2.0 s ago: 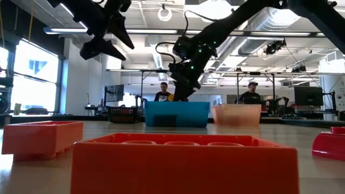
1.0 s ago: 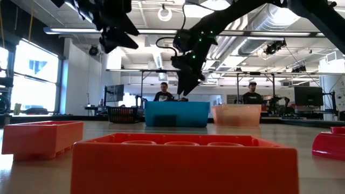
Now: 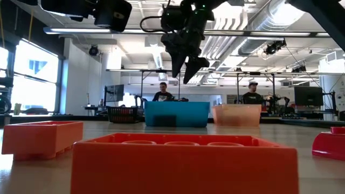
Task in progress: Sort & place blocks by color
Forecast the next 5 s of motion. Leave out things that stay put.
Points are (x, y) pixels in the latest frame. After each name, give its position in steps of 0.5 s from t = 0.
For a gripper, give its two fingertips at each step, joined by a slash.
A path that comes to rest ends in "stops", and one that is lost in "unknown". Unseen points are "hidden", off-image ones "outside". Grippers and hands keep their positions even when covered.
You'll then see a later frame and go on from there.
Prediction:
orange rectangular block: (43, 140) (43, 140) (43, 140) (43, 140) (43, 140) (43, 140) (43, 140) (44, 140) (53, 139) (114, 114) (122, 105)
robot's left gripper: (113, 22)/(88, 14) (112, 34)/(83, 34) (96, 72)/(59, 75) (96, 68)/(55, 73) (100, 92)/(59, 95) (95, 97)/(52, 102) (87, 119)/(42, 126) (89, 142)/(45, 150) (87, 142)/(62, 147) (117, 119)/(102, 121) (138, 94)/(133, 95)
robot's right gripper: (175, 78)/(185, 84) (173, 78)/(184, 82) (173, 77)/(183, 82) (172, 78)/(183, 82) (171, 77)/(181, 81) (171, 77)/(182, 81) (170, 77)/(182, 81) (170, 77)/(181, 81) (171, 78)/(182, 81) (179, 82)/(188, 83) (192, 86)/(198, 87)

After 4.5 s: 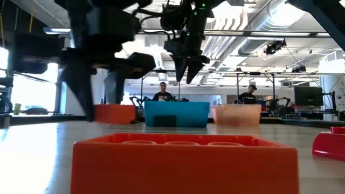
orange rectangular block: (114, 114) (122, 105) (130, 96) (130, 91) (126, 98) (127, 100) (127, 102) (127, 105) (125, 107) stops
robot's left gripper: (117, 119)/(102, 121) (138, 94)/(133, 95) (134, 91)/(134, 92) (123, 92)/(127, 93) (120, 99)/(124, 99) (122, 101)/(126, 102) (122, 102)/(129, 102) (127, 97)/(133, 97) (130, 88)/(136, 87) (130, 85)/(135, 84) (130, 68)/(134, 64)
robot's right gripper: (179, 82)/(188, 83) (192, 86)/(198, 87) (195, 87)/(200, 88) (191, 87)/(198, 88) (183, 84)/(193, 87) (176, 80)/(187, 84) (170, 74)/(184, 79) (170, 64)/(187, 72) (173, 40)/(192, 57) (201, 8)/(216, 39) outside/(271, 15)

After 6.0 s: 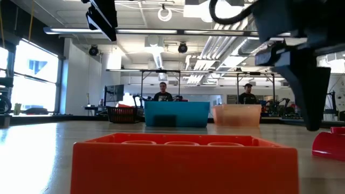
red curved block: (334, 143) (328, 143) (268, 123) (220, 99) (220, 92) (229, 92) (232, 97) (232, 98) hidden hidden hidden
robot's left gripper: (115, 41)/(116, 29) (121, 39)/(121, 28) (134, 37)/(134, 30) (148, 32)/(146, 30) (146, 40)/(148, 40) (144, 46)/(147, 46) (145, 47)/(150, 47) (148, 45)/(153, 44) (151, 45)/(156, 42) (155, 38)/(158, 32) (147, 21)/(143, 6)
robot's right gripper: outside/(315, 131) outside/(331, 156) (269, 134)/(262, 131) (213, 104)/(215, 102) (217, 90)/(219, 88) (229, 95)/(230, 93) (232, 99)/(234, 99) (230, 100)/(234, 100) (223, 96)/(230, 97) (208, 82)/(216, 84) (211, 78)/(220, 79)

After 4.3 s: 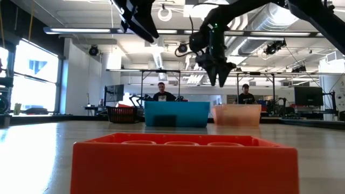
orange rectangular block: (184, 168) (184, 168) (184, 168) (184, 168) (184, 168) (184, 168) (184, 168) (184, 168) (184, 168) (174, 166) (154, 149)
robot's left gripper: (153, 42)/(157, 38) (153, 29)/(152, 18) (141, 12)/outside (138, 17)/outside (100, 32)/(86, 18) (86, 28)/(72, 16) (86, 28)/(72, 16) (86, 28)/(72, 15) (86, 28)/(73, 15) (84, 30)/(71, 17) (85, 39)/(73, 31)
robot's right gripper: (214, 87)/(222, 88) (207, 80)/(217, 82) (209, 73)/(217, 74) (207, 69)/(217, 70) (208, 58)/(219, 62) (193, 2)/(205, 26) outside/(200, 4) (233, 101)/(215, 115) (212, 131)/(201, 130) outside/(205, 172) (175, 159)/(177, 154)

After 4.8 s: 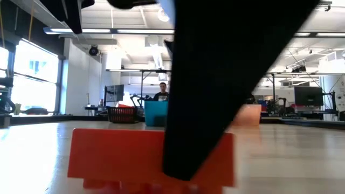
orange rectangular block: (152, 161) (157, 126) (161, 91) (163, 80) (153, 82) (147, 69) (144, 57) (142, 46) (139, 35) (139, 44) (139, 64)
robot's left gripper: (82, 34)/(68, 23) (101, 51)/(94, 51) (113, 68)/(111, 67) (122, 73)/(123, 67) (124, 74)/(125, 68) (126, 72)/(130, 63) (129, 63)/(135, 50) (133, 50)/(138, 35) (135, 43)/(139, 27) (136, 40)/(137, 34) (135, 68)/(136, 64)
robot's right gripper: (183, 172)/(184, 165) (170, 111)/(171, 110) (168, 77)/(169, 76) (171, 82)/(173, 81) (161, 85)/(164, 84) (150, 73)/(152, 72) (158, 62)/(158, 62) (151, 48)/(151, 49) (145, 38)/(145, 39) (145, 39)/(147, 40) (145, 39)/(153, 42)

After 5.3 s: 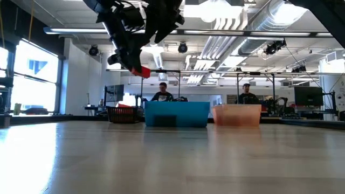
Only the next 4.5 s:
orange rectangular block: (141, 72) (136, 86) (133, 97) (130, 107) (128, 112) stops
robot's left gripper: (137, 75)/(139, 73) (132, 86)/(135, 85) (130, 102)/(134, 102) (128, 101)/(135, 102) (133, 92)/(141, 89) (136, 51)/(142, 45) (112, 50)/(115, 39) (92, 46)/(87, 34) (90, 47)/(84, 35) (91, 50)/(85, 40)
robot's right gripper: (147, 41)/(156, 43) (159, 51)/(165, 49) (171, 61)/(177, 58) (174, 65)/(180, 64) (178, 67)/(183, 67) (170, 62)/(176, 66) (156, 52)/(165, 59) (132, 31)/(142, 42) (152, 47)/(160, 53) (178, 44)/(181, 48)

